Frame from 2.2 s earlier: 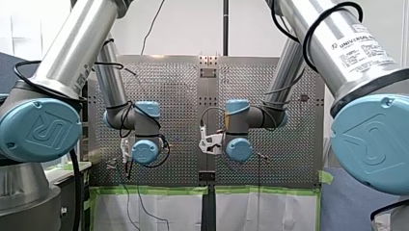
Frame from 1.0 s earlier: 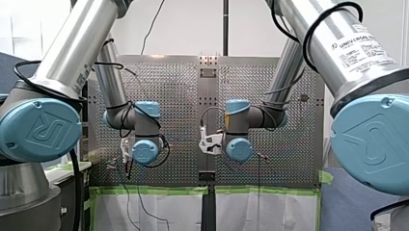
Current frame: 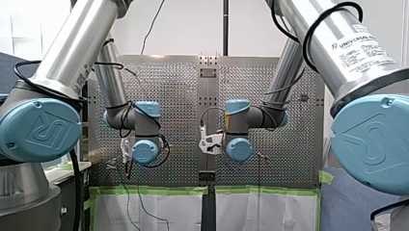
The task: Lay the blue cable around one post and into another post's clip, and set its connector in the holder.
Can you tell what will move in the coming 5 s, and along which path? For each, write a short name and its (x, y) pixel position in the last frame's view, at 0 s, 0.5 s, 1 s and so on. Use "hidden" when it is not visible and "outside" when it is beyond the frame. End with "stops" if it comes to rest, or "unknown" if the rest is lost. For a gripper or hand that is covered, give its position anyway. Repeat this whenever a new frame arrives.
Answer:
blue cable: (153, 179) (153, 179) (153, 179) (153, 179) (153, 179) (153, 180) (152, 179) (152, 177) (151, 175) (149, 169) (147, 162)
robot's left gripper: (161, 141) (161, 141) (161, 141) (161, 141) (161, 141) (160, 145) (160, 145) (160, 145) (162, 135) (161, 117) (160, 105)
robot's right gripper: (222, 137) (222, 137) (222, 137) (222, 137) (222, 137) (222, 137) (218, 140) (207, 147) (208, 136) (224, 128) (233, 111)

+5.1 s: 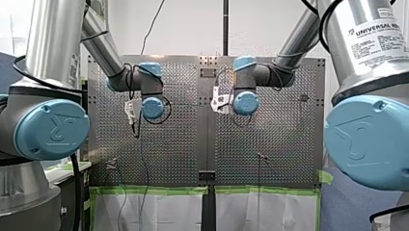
blue cable: (147, 160) (147, 155) (143, 149) (134, 144) (128, 141) (124, 138) (119, 136) (113, 135) (112, 138) (114, 142) (121, 145)
robot's left gripper: (159, 103) (151, 95) (142, 80) (135, 68) (128, 61) (122, 57) (112, 56) (103, 61) (109, 67) (111, 73) (118, 81)
robot's right gripper: (235, 105) (223, 83) (204, 87) (186, 72) (185, 67) (185, 56) (185, 48) (183, 47) (186, 48) (192, 56) (198, 72)

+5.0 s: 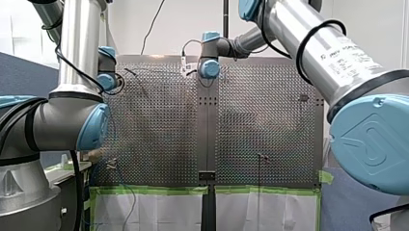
blue cable: (121, 145) (127, 145) (129, 145) (134, 142) (137, 135) (145, 129) (154, 126) (163, 123) (173, 121) (183, 127) (189, 135)
robot's left gripper: (118, 81) (121, 84) (124, 83) (128, 84) (122, 86) stops
robot's right gripper: (198, 72) (202, 85) (206, 93) (221, 101) (238, 109) (259, 118) (285, 139) (302, 148) (319, 174) (337, 192) (353, 221)

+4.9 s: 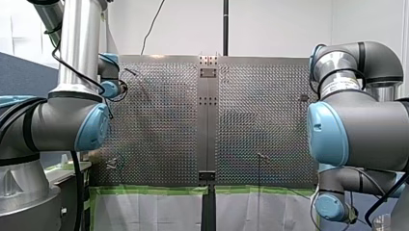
blue cable: (189, 134) (189, 138) (189, 142) (190, 144) (185, 143) (180, 141) stops
robot's left gripper: (122, 87) (122, 87) (123, 87) (123, 87) (124, 87) (121, 92) (122, 96) (122, 95) (121, 92) (116, 89) (116, 65)
robot's right gripper: (350, 214) (352, 223) (352, 215) (357, 221) (334, 200) (321, 180) (319, 172) (318, 172) stops

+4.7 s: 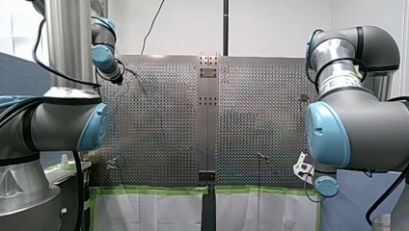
robot's left gripper: (118, 79) (118, 54) (131, 40) (136, 48) (135, 50) (134, 50) (127, 54) (120, 53) (113, 52) stops

